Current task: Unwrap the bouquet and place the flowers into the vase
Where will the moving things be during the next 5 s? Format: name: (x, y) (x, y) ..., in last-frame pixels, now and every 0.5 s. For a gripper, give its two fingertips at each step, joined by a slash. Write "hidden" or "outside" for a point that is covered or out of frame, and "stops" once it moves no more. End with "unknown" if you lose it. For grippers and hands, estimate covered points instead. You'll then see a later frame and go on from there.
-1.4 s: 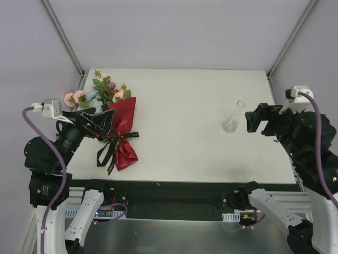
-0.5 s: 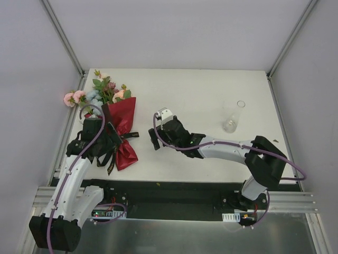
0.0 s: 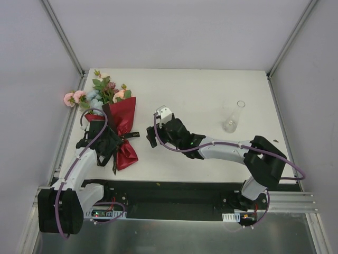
black ribbon with gold lettering: (114, 147) (117, 147) (120, 146) (122, 146) (122, 146) (122, 146) (121, 147) (125, 143) (130, 142) (133, 143) (133, 143)
red wrapping paper: (118, 130) (120, 128) (123, 126) (125, 124) (125, 125) stops
robot's left gripper: (112, 150)/(120, 142) (126, 143)/(133, 135) (114, 137)/(122, 131) (112, 139)/(118, 134) (117, 144)/(121, 140) (118, 143)/(121, 140) (124, 137)/(126, 136) (124, 139)/(125, 139) (123, 141)/(124, 140) (115, 140)/(120, 134) (120, 138)/(122, 135)
robot's right gripper: (147, 136)/(161, 127) (145, 139)/(158, 128) (137, 140)/(147, 131) (128, 139)/(133, 133) (129, 138)/(131, 135) (131, 137)/(132, 136) (132, 137)/(132, 137) (135, 129)/(135, 129) (161, 126)/(161, 126) (162, 133)/(162, 133) (162, 134)/(162, 134)

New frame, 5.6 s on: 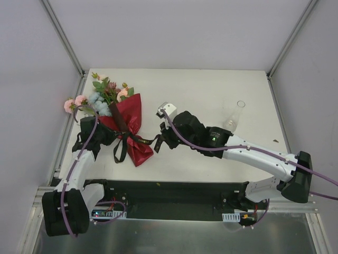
black ribbon with gold lettering: (132, 142) (131, 136) (128, 130) (129, 130) (136, 132) (135, 135) (135, 137) (133, 138) (129, 139) (123, 140) (120, 142)
robot's left gripper: (119, 133)/(119, 133) (109, 107)/(109, 107) (104, 89)/(104, 89) (104, 88)/(104, 88) (74, 133)/(87, 121) (110, 127)/(112, 126) (122, 129)/(123, 129) (126, 134)/(126, 134) (128, 139)/(128, 139) (126, 139)/(128, 137) (128, 145)/(128, 145)
robot's right gripper: (161, 137)/(161, 137) (161, 140)/(161, 140) (159, 143)/(159, 143) (167, 138)/(167, 138) (173, 109)/(182, 104) (136, 130)/(137, 130) (131, 135)/(132, 135) (130, 142)/(130, 141) (132, 142)/(133, 142) (133, 142)/(134, 142) (135, 143)/(136, 143)

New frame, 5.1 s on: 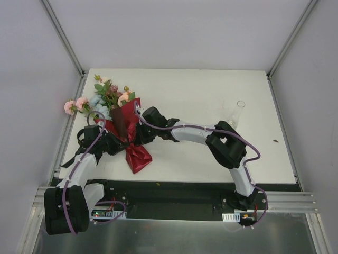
black ribbon with gold lettering: (119, 143) (121, 142) (124, 141) (125, 141) (127, 140) stops
robot's left gripper: (128, 145)/(128, 145) (127, 145)/(128, 144) (125, 138)/(126, 138) (130, 141)/(131, 141) (132, 138)/(133, 138) (135, 138)/(136, 138) (133, 139)/(135, 139) (132, 139)/(134, 140) (131, 134)/(131, 134) (130, 133)/(132, 133) (126, 132)/(128, 132)

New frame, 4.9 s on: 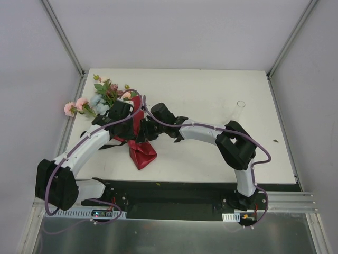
black ribbon with gold lettering: (128, 140) (128, 141) (127, 142) (127, 142) (127, 142) (127, 142) (127, 142) (127, 142) (127, 142) (121, 134) (114, 125)
robot's left gripper: (131, 135)/(132, 135) (123, 133)/(126, 133) (132, 140)/(134, 140) (131, 140)/(134, 140) (130, 141)/(132, 141) (131, 137)/(131, 137) (130, 135)/(132, 135) (131, 139)/(133, 139) (130, 141)/(132, 141) (130, 141)/(130, 141) (125, 130)/(125, 130)
robot's right gripper: (136, 142)/(138, 141) (132, 147)/(133, 147) (131, 151)/(131, 151) (134, 150)/(134, 150) stops

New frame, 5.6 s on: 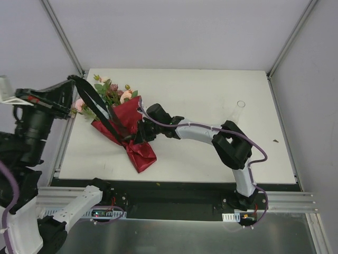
black ribbon with gold lettering: (106, 114) (114, 112) (124, 115) (129, 122) (138, 113) (202, 74) (243, 80) (257, 91) (251, 101) (243, 112) (243, 113)
robot's left gripper: (73, 78)/(73, 78) (73, 43)/(73, 43) (112, 64)/(112, 64) (115, 71)/(115, 71) (107, 79)/(110, 79) (116, 111)/(131, 111) (115, 123)/(131, 123) (114, 130)/(130, 128) (116, 147)/(130, 140) (113, 153)/(127, 143) (120, 145)/(126, 141)
robot's right gripper: (134, 143)/(136, 143) (130, 130)/(140, 119) (124, 117)/(133, 97) (118, 114)/(133, 100) (139, 91)/(139, 91) (235, 13)/(235, 13) (276, 38)/(276, 38) (290, 46)/(290, 46) (261, 80)/(261, 81) (254, 90)/(262, 94) (244, 85)/(260, 89)

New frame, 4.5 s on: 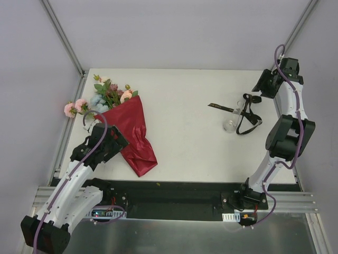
red wrapping paper: (128, 133) (131, 133) (134, 132) (137, 132) (142, 131) (145, 131) (146, 132) (145, 133) (139, 136) stops
robot's left gripper: (113, 153)/(127, 143) (120, 145)/(126, 141) (130, 139)/(130, 139) (167, 117)/(168, 117) (158, 124)/(171, 122) (116, 127)/(134, 126) (110, 132)/(129, 130) (104, 133)/(123, 131) (92, 128)/(113, 125) (112, 137)/(131, 132) (132, 144)/(146, 137)
robot's right gripper: (254, 91)/(261, 94) (244, 85)/(260, 89) (216, 104)/(233, 100) (187, 128)/(201, 123) (175, 133)/(188, 127) (142, 129)/(154, 124) (139, 132)/(152, 128) (124, 140)/(134, 137) (104, 159)/(113, 155) (136, 149)/(147, 142) (168, 146)/(181, 138)

